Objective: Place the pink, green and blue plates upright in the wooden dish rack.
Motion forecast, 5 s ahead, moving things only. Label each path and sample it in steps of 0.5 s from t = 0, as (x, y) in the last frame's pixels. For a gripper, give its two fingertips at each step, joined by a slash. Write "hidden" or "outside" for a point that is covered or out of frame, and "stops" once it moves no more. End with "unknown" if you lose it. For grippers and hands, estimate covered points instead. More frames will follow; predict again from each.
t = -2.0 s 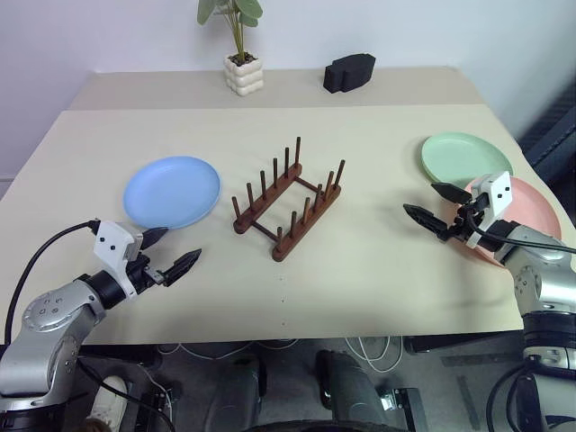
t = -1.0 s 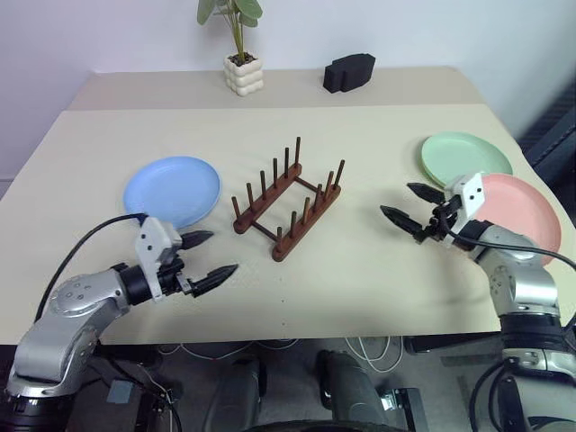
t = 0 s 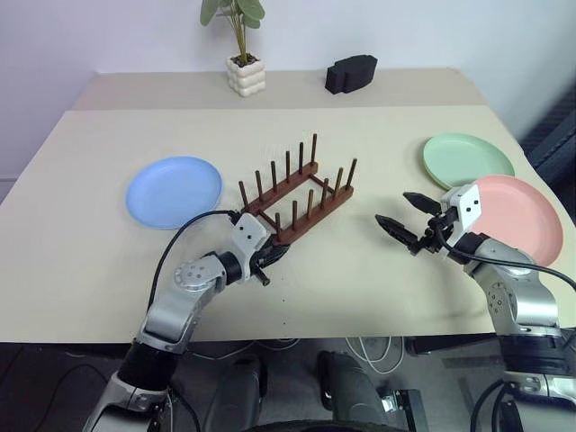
wooden dish rack: (299, 195) (324, 208) (332, 213) (337, 217) (337, 217) (336, 206) (334, 198) stops
left gripper: (284, 241)/(290, 246) (292, 243)/(298, 255) (287, 236)/(296, 258) (286, 246)/(293, 268) (274, 271)/(275, 274) (288, 248)/(290, 251) (289, 233)/(292, 237) (284, 229)/(286, 233) (242, 269)/(244, 273) (200, 270)/(203, 274) (255, 258)/(257, 262)
right gripper: (375, 215)/(402, 193) (376, 214)/(405, 194) (402, 240)/(431, 218) (403, 249)/(425, 232) (392, 258)/(395, 255) (373, 240)/(376, 237) (363, 231)/(365, 227) (360, 231)/(363, 228) (397, 234)/(413, 214) (445, 229)/(474, 205) (460, 238)/(480, 227)

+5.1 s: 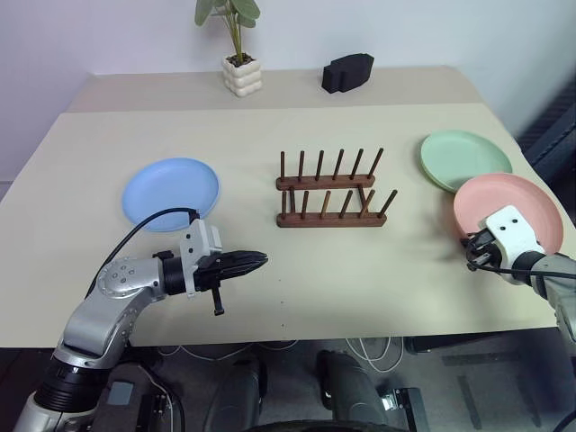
pink plate: (508, 219) (509, 185) (442, 73) (402, 92) (400, 111) (396, 131) (392, 150) (389, 162) stops
left gripper: (266, 256)/(268, 259) (269, 254)/(271, 258) (268, 249)/(269, 253) (273, 251)/(275, 255) (275, 251)/(277, 256) (276, 250)/(278, 254) stops
right gripper: (463, 240)/(481, 231) (469, 214)/(481, 207) (424, 108)/(441, 101) (409, 98)/(422, 97) (412, 107)/(425, 107) (408, 121)/(420, 123) (405, 133)/(416, 135) (427, 117)/(442, 120) (449, 147)/(480, 138) (437, 184)/(466, 167) (432, 186)/(450, 172)

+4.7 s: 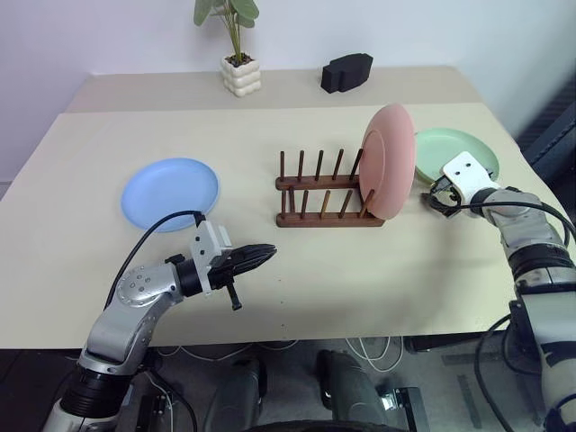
pink plate: (389, 162) (389, 162) (383, 161) (384, 161) (388, 162) (388, 162) (394, 162) (401, 163) (408, 164) stops
green plate: (455, 160) (472, 157) (521, 89) (472, 19) (396, 48) (360, 117) (355, 133) (349, 153) (344, 162) stops
left gripper: (275, 247)/(277, 250) (273, 248)/(275, 251) (273, 250)/(275, 254) (273, 251)/(275, 255) (273, 251)/(275, 255) (273, 251)/(275, 255) (271, 249)/(273, 253) (271, 248)/(273, 252) (269, 251)/(271, 254) (219, 220)/(223, 223) (133, 180)/(165, 185)
right gripper: (427, 190)/(447, 174) (436, 183)/(451, 171) (476, 127)/(488, 118) (444, 42)/(462, 34) (388, 58)/(407, 54) (362, 129)/(376, 131) (357, 144)/(372, 145) (353, 155)/(370, 152) (353, 149)/(372, 139) (359, 133)/(379, 111) (357, 128)/(379, 98)

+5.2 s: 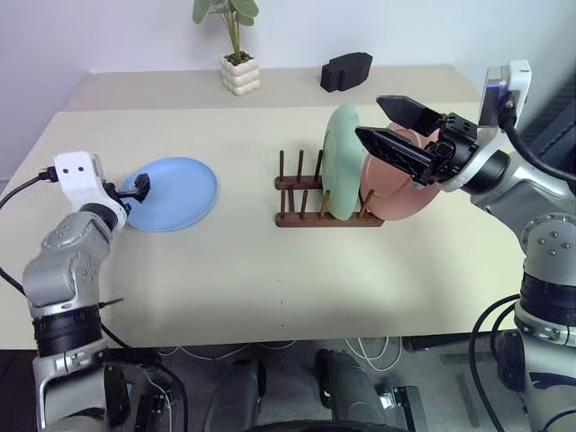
blue plate: (170, 193) (170, 193) (175, 179) (215, 111) (249, 69) (268, 78) (266, 75) (254, 38) (272, 68) (291, 99) (297, 118)
left gripper: (97, 167)/(146, 175) (104, 189)/(140, 195) (121, 182)/(129, 182) (150, 100)/(159, 97) (177, 44)/(187, 41) (192, 46)/(207, 42) (153, 52)/(195, 47) (59, 104)/(121, 102) (117, 139)/(167, 148) (175, 173)/(214, 195) (198, 186)/(233, 213)
right gripper: (355, 130)/(376, 98) (346, 187)/(361, 140) (330, 196)/(344, 146) (291, 188)/(302, 132) (263, 177)/(270, 127) (264, 157)/(264, 143) (261, 146)/(260, 138) (246, 112)/(248, 104) (264, 112)/(271, 108) (283, 113)/(294, 113) (290, 119)/(303, 121)

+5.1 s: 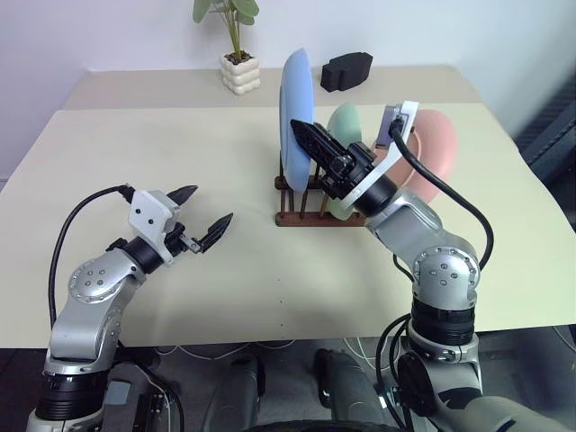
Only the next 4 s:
pink plate: (409, 165) (409, 165) (409, 165) (409, 165) (409, 165) (409, 164) (405, 163) (397, 162) (389, 161)
blue plate: (296, 121) (296, 142) (295, 160) stops
left gripper: (198, 186)/(233, 213) (196, 185)/(232, 212) (196, 185)/(232, 212) (197, 186)/(233, 212) (205, 189)/(239, 216) (232, 201)/(260, 233) (237, 208)/(262, 242) (219, 207)/(247, 237) (202, 205)/(232, 231)
right gripper: (290, 121)/(302, 122) (290, 136)/(301, 138) (287, 136)/(304, 137) (293, 120)/(318, 114) (361, 86)/(385, 61) (460, 96)/(466, 90) (446, 141)/(451, 135) (444, 163)/(448, 158) (441, 186)/(445, 182)

